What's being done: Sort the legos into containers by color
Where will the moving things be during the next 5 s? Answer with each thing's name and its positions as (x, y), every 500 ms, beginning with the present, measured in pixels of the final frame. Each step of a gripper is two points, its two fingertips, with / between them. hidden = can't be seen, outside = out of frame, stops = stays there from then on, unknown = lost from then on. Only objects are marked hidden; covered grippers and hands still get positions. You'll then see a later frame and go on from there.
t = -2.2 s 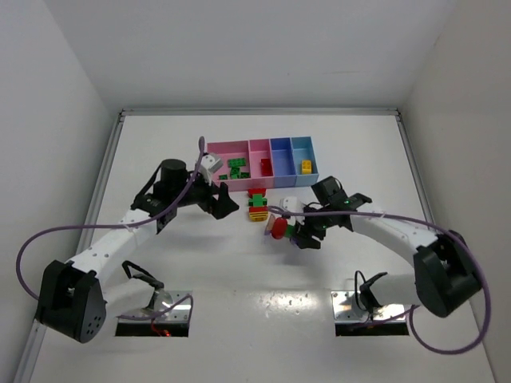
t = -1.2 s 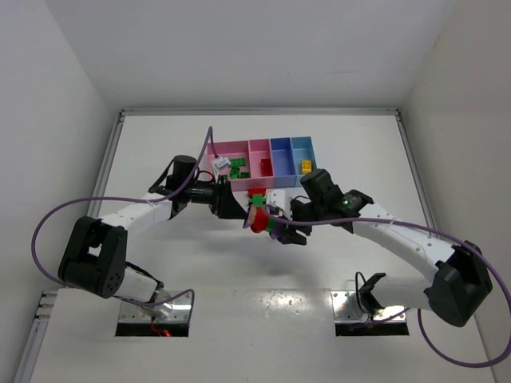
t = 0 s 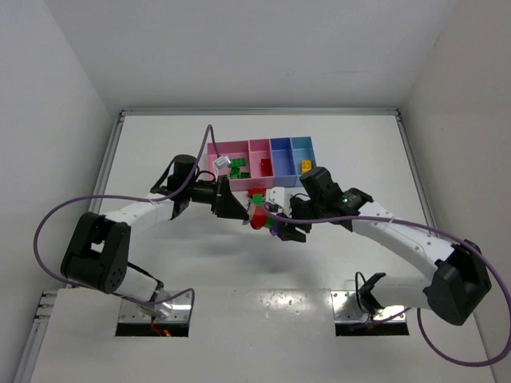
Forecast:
red oval brick: (258, 217) (255, 213) (248, 207) (234, 196) (233, 194) (230, 195) (231, 196) (233, 195) (232, 193) (227, 186) (224, 183)
small green brick: (269, 221) (265, 218) (258, 211) (245, 198) (243, 196) (241, 197) (243, 199) (244, 199) (244, 197) (239, 189) (236, 184)
purple rounded brick: (276, 225) (271, 222) (265, 213) (253, 198) (250, 196) (248, 198) (250, 201) (251, 201) (253, 200) (270, 183) (281, 159)
purple brick with flat base: (249, 212) (247, 207) (239, 202) (224, 192) (222, 190) (221, 190) (222, 191) (222, 190) (222, 188) (217, 181) (214, 178)
robot's left gripper: (247, 212)/(249, 217) (248, 215)/(249, 216) (240, 205)/(242, 209) (224, 198)/(228, 202) (223, 196)/(227, 200) (222, 197)/(225, 200) (224, 198)/(225, 201) (226, 197)/(226, 199) (226, 196)/(226, 198) (217, 186)/(218, 188) (216, 184)/(218, 187)
robot's right gripper: (281, 237)/(282, 218) (279, 235)/(280, 216) (282, 226)/(285, 207) (272, 156)/(283, 143) (278, 159)/(289, 150) (275, 161)/(287, 147) (271, 196)/(270, 187) (256, 205)/(254, 195) (249, 202)/(249, 199) (277, 198)/(277, 194) (279, 155)/(284, 151)

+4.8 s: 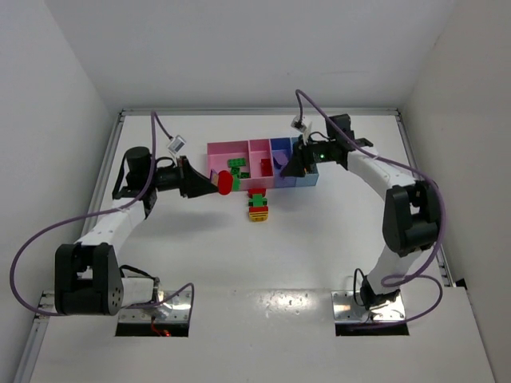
red oval brick: (224, 183) (224, 183) (225, 186) (229, 190) (235, 194) (250, 192) (278, 181) (300, 173) (314, 169) (296, 178) (277, 186)
small green brick: (236, 184) (236, 184) (237, 187) (238, 189) hidden hidden hidden hidden hidden hidden (288, 193)
purple brick with flat base: (214, 178) (214, 178) (216, 181) (219, 184) (217, 183) (217, 173) (240, 157) (263, 149) (284, 146) (282, 149) (281, 150)
robot's left gripper: (216, 185)/(218, 187) (216, 185)/(218, 187) (216, 186)/(218, 189) (222, 193)/(222, 196) (223, 194)/(224, 197) (212, 184)/(214, 187) (227, 173)/(231, 176) (275, 153)/(281, 155) (276, 146)/(290, 150) (256, 146)/(263, 151) (251, 176)/(255, 188)
robot's right gripper: (281, 173)/(284, 169) (281, 155)/(287, 151) (267, 167)/(274, 157) (245, 194)/(245, 182) (238, 198)/(238, 194) (253, 198)/(252, 193) (277, 195)/(278, 189) (311, 178)/(316, 172) (318, 176)/(323, 171) (307, 180)/(309, 175) (282, 191)/(281, 186)

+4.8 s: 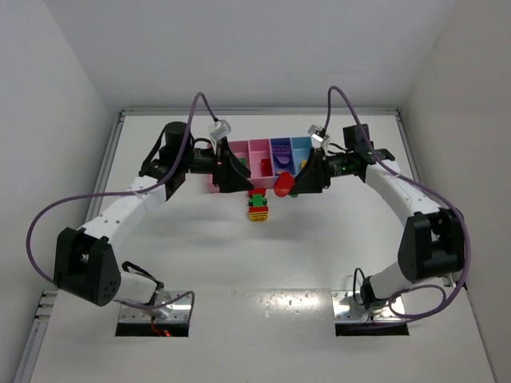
red oval brick: (283, 184) (264, 195) (247, 231) (223, 255) (199, 272) (196, 274) (196, 274) (196, 274) (196, 274) (193, 277) (188, 282)
small green brick: (294, 192) (277, 194) (272, 193) hidden hidden (239, 163) (227, 169) (223, 169) stops
robot's left gripper: (251, 173)/(254, 186) (255, 184)/(259, 194) (259, 186)/(261, 196) (244, 177)/(254, 188) (199, 158)/(219, 166) (189, 168)/(211, 177) (188, 193)/(201, 212) (193, 242)/(196, 265) (196, 260)/(196, 282) (193, 272)/(193, 283) (189, 275)/(190, 282)
robot's right gripper: (290, 190)/(289, 186) (272, 193)/(270, 189) (270, 195)/(268, 191) (270, 197)/(270, 192) (253, 167)/(257, 162) (229, 158)/(233, 154) (226, 174)/(239, 162) (257, 144)/(275, 132) (292, 137)/(311, 129) (306, 138)/(325, 131) (314, 139)/(332, 133)

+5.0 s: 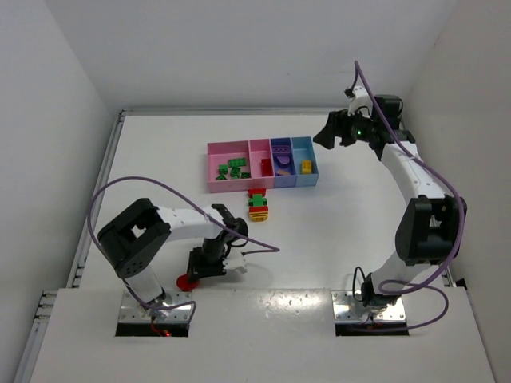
red oval brick: (188, 282) (193, 279) (193, 278) (193, 278) (195, 278) (197, 278) hidden hidden (262, 165) (263, 171) (263, 172)
robot's left gripper: (189, 275)/(190, 282) (198, 267)/(199, 276) (172, 165)/(189, 183) (124, 170)/(155, 173) (122, 171)/(153, 171) (122, 171)/(154, 170) (123, 171)/(154, 170) (152, 166)/(181, 170) (171, 166)/(196, 176) (208, 191)/(230, 203) (245, 197)/(268, 205)
robot's right gripper: (314, 139)/(332, 133) (311, 149)/(326, 142) (268, 217)/(274, 199) (219, 272)/(221, 249) (197, 282)/(198, 256) (196, 290)/(197, 265) (204, 276)/(205, 262) (251, 166)/(259, 156) (258, 163)/(266, 156) (254, 153)/(272, 139) (299, 148)/(324, 135)

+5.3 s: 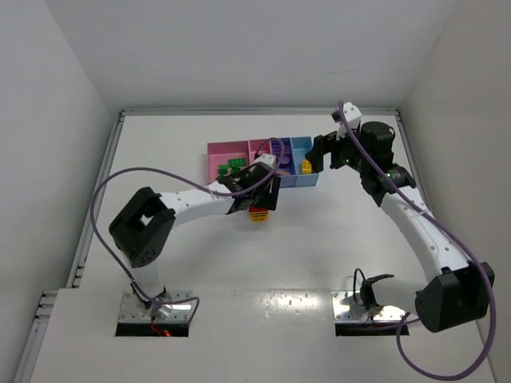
red flower brick with green base: hidden hidden hidden hidden (270, 228) (266, 230) (265, 223) (269, 216) (273, 215) (277, 219) (275, 224)
green, red and yellow brick stack: (258, 211) (258, 211) (259, 214) (258, 228) (256, 243) (249, 243) (248, 236) (275, 240) (285, 240) stops
robot's left gripper: (253, 197)/(273, 202) (253, 198)/(272, 200) (250, 200)/(267, 202) (252, 209)/(266, 213) (265, 227)/(271, 239) (255, 225)/(260, 237) (255, 220)/(261, 233) (265, 223)/(265, 223) (260, 214)/(266, 227) (260, 209)/(264, 224) (264, 215)/(265, 225)
robot's right gripper: (306, 154)/(331, 143) (308, 154)/(332, 143) (307, 157)/(331, 146) (306, 161)/(329, 150) (294, 189)/(307, 182) (285, 208)/(290, 209) (272, 221)/(276, 223) (268, 224)/(270, 225) (272, 224)/(273, 223) (279, 230)/(281, 222) (276, 234)/(276, 224)

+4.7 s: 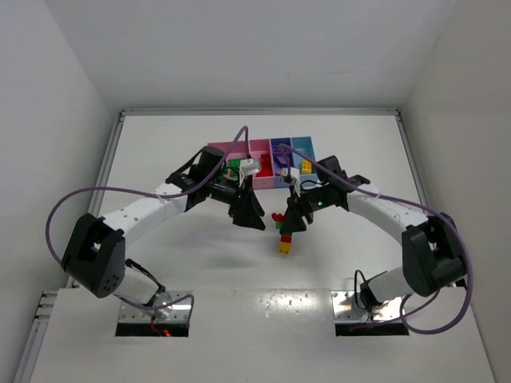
red flower brick with green base: (279, 221) (272, 226) (271, 227) (270, 226) (270, 227) (268, 228) (262, 220) (250, 203) (242, 194) stops
robot's left gripper: (264, 214)/(265, 227) (263, 216)/(265, 224) (265, 218)/(265, 224) (265, 220)/(265, 225) (267, 222)/(266, 226) (267, 224)/(266, 226) (259, 219)/(259, 223) (240, 202)/(242, 206) (235, 193)/(235, 196) stops
robot's right gripper: (279, 231)/(281, 222) (273, 237)/(273, 226) (273, 238)/(273, 226) (272, 237)/(273, 224) (270, 238)/(270, 226) (270, 237)/(270, 225) (270, 238)/(272, 217) (264, 225)/(260, 211) (249, 208)/(247, 201) (245, 205)/(241, 199) (242, 204)/(240, 201)

